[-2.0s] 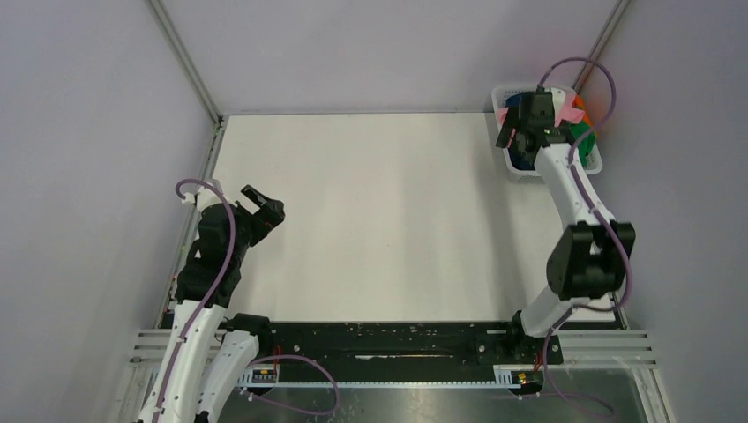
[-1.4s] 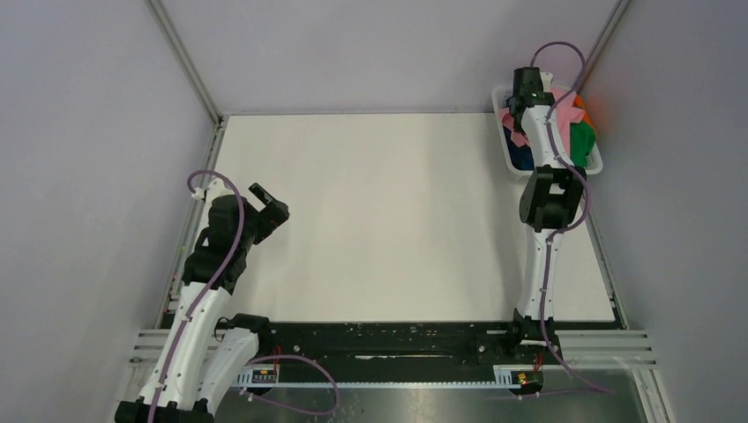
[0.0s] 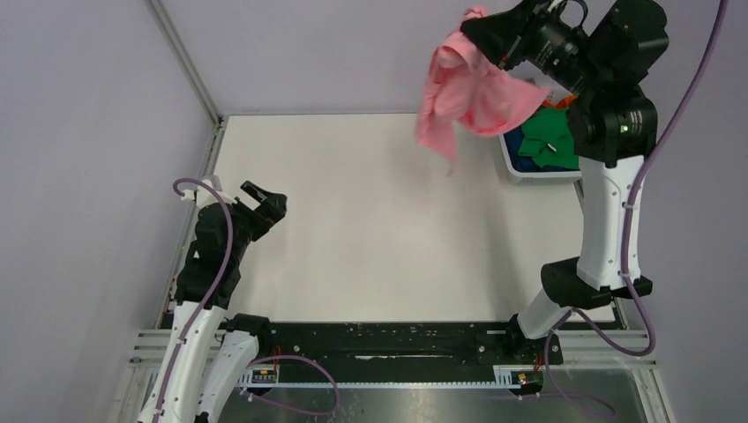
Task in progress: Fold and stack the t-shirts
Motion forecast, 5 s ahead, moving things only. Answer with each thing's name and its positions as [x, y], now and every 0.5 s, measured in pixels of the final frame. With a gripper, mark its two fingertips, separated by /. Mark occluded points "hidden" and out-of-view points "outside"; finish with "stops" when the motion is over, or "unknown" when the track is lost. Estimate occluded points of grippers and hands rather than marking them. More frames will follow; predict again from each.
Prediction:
pink t-shirt: [476, 91] [422, 182] [423, 259] [423, 271] [423, 270] [421, 261] [419, 257] [427, 246] [437, 230] [434, 230] [413, 233]
robot's left gripper: [258, 217]/[283, 197] [252, 227]/[276, 205] [278, 257]/[302, 236] [335, 302]/[362, 300] [363, 327]/[365, 328] [346, 294]/[346, 294] [330, 283]/[330, 283] [319, 229]/[319, 229] [284, 193]/[284, 193] [290, 177]/[290, 177] [310, 181]/[313, 181]
robot's right gripper: [472, 27]/[475, 26] [439, 141]/[442, 140] [493, 207]/[527, 218] [405, 234]/[434, 228] [396, 224]/[426, 223] [399, 222]/[423, 221] [415, 226]/[415, 226] [459, 165]/[459, 165] [529, 153]/[529, 153] [567, 132]/[567, 132] [462, 138]/[462, 138]

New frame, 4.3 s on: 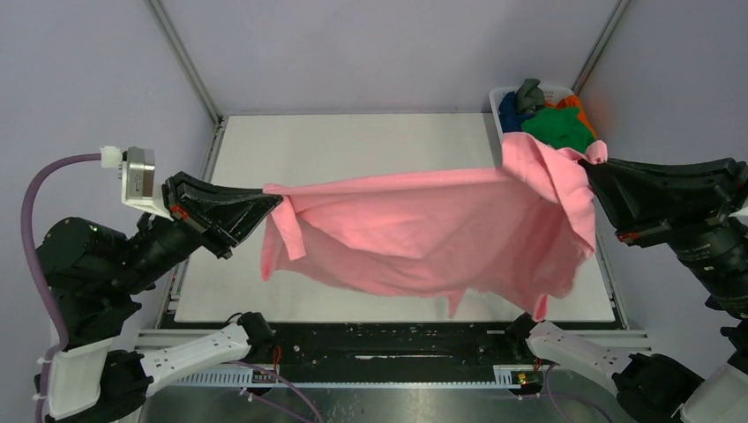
pink t-shirt: [446, 227] [415, 234] [415, 231] [415, 230] [410, 223] [404, 214] stops
robot's left gripper: [279, 194]/[279, 194] [310, 173]/[310, 173] [302, 157]/[330, 149] [294, 225]/[323, 212] [315, 244]/[342, 232] [312, 223]/[336, 208] [276, 230]/[303, 210] [286, 255]/[304, 244] [302, 245]/[313, 240] [308, 241]/[308, 241] [302, 247]/[302, 247]
robot's right gripper: [590, 160]/[590, 159] [494, 119]/[494, 119] [422, 135]/[451, 130] [455, 201]/[487, 207] [437, 244]/[463, 256] [422, 210]/[448, 221] [456, 209]/[485, 222] [475, 219]/[504, 233] [478, 223]/[508, 238] [470, 243]/[501, 254] [461, 272]/[485, 279]

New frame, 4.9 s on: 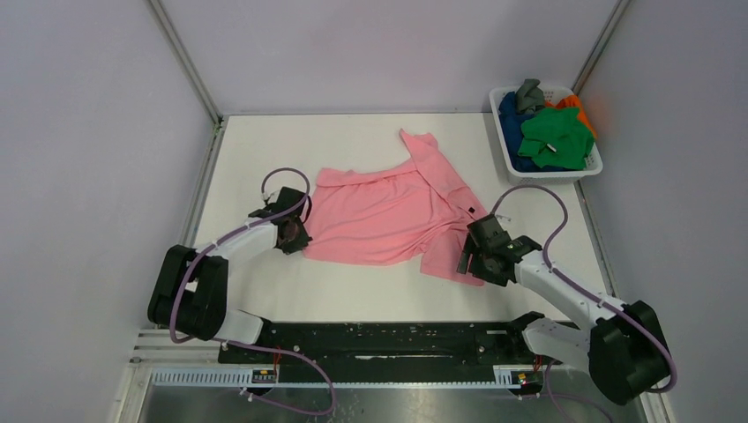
pink t-shirt: [400, 214] [398, 214] [388, 207] [392, 216] [411, 249] [403, 259] [389, 241] [383, 228] [380, 225] stops
robot's left gripper: [302, 247]/[302, 247] [301, 247]/[301, 247] [294, 220]/[294, 220] [250, 160]/[250, 160] [195, 184]/[195, 184] [248, 144]/[248, 144] [288, 170]/[288, 170] [292, 131]/[300, 121] [287, 142]/[304, 120] [298, 208]/[319, 188] [280, 232]/[300, 211]
robot's right gripper: [461, 269]/[486, 277] [465, 271]/[471, 272] [473, 241]/[473, 241] [551, 173]/[551, 173] [684, 189]/[684, 189] [567, 123]/[567, 123] [475, 147]/[475, 147] [444, 114]/[447, 116] [436, 131]/[462, 143] [439, 207]/[467, 217] [463, 214]/[492, 226]

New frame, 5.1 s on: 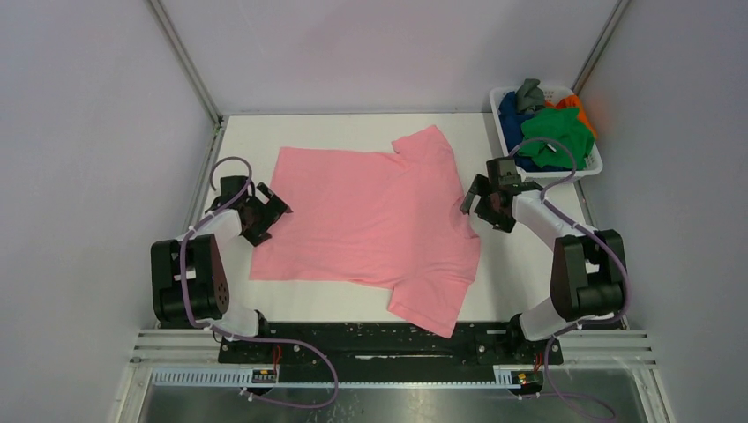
pink t-shirt: [374, 224] [367, 227] [366, 227] [362, 227] stops
robot's left gripper: [271, 234]/[290, 212] [257, 242]/[276, 218] [260, 233]/[279, 209] [264, 234]/[283, 210] [268, 232]/[287, 209] [273, 236]/[292, 213] stops
robot's right gripper: [466, 210]/[494, 223] [450, 203]/[469, 214] [445, 201]/[446, 202] [396, 213]/[401, 212] [408, 204]/[432, 205] [423, 192]/[439, 197] [421, 184]/[431, 187] [433, 191]/[435, 192] [448, 189]/[448, 189] [452, 188]/[459, 189] [434, 191]/[446, 195]

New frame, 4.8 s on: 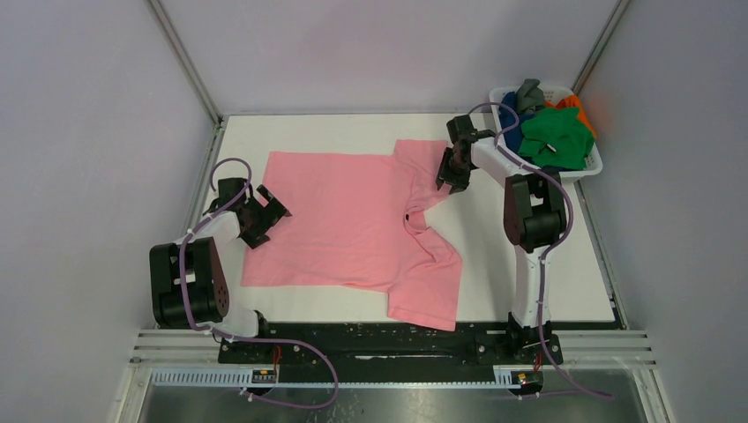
pink t-shirt: [356, 228] [356, 228] [356, 228] [360, 227] [367, 226] [370, 226] [373, 227] [385, 233] [385, 231] [388, 215] [392, 204]
robot's left gripper: [269, 237]/[290, 215] [269, 237]/[290, 215] [269, 237]/[290, 215] [269, 237]/[289, 215] [269, 236]/[289, 214] [275, 228]/[296, 207] [278, 238]/[299, 216] [285, 228]/[307, 206] [302, 209]/[323, 189] [310, 185]/[330, 165] [302, 187]/[325, 166]
robot's right gripper: [437, 186]/[449, 190] [437, 196]/[446, 199] [443, 197]/[443, 197] [463, 171]/[463, 171] [469, 165]/[496, 157] [433, 218]/[465, 219] [419, 258]/[448, 262] [429, 246]/[460, 251] [421, 205]/[450, 213] [422, 169]/[448, 180] [438, 179]/[468, 187]

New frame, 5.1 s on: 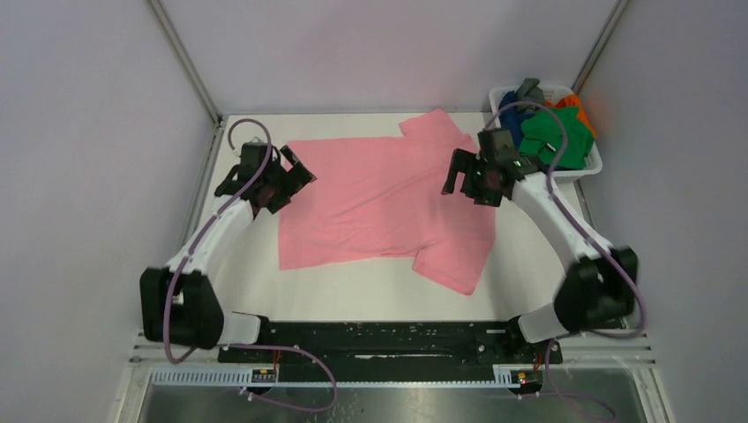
pink t-shirt: [393, 201] [393, 201] [393, 201] [393, 201] [393, 201] [393, 201] [393, 201] [392, 202] [388, 209] [387, 222] [388, 221]
robot's left gripper: [291, 200]/[315, 178] [269, 278]/[290, 256] [281, 262]/[288, 254] [280, 266]/[287, 258] [284, 269]/[290, 263] [286, 264]/[286, 264] [284, 260]/[284, 260] [284, 261]/[284, 261] [273, 267]/[273, 267] [268, 273]/[268, 273] [275, 254]/[275, 254]
robot's right gripper: [445, 191]/[476, 200] [462, 231]/[491, 244] [462, 229]/[490, 241] [462, 233]/[490, 245] [461, 235]/[490, 247] [459, 237]/[488, 249] [439, 270]/[467, 273] [440, 283]/[460, 284] [453, 302]/[454, 302] [453, 313]/[454, 313] [445, 279]/[446, 279]

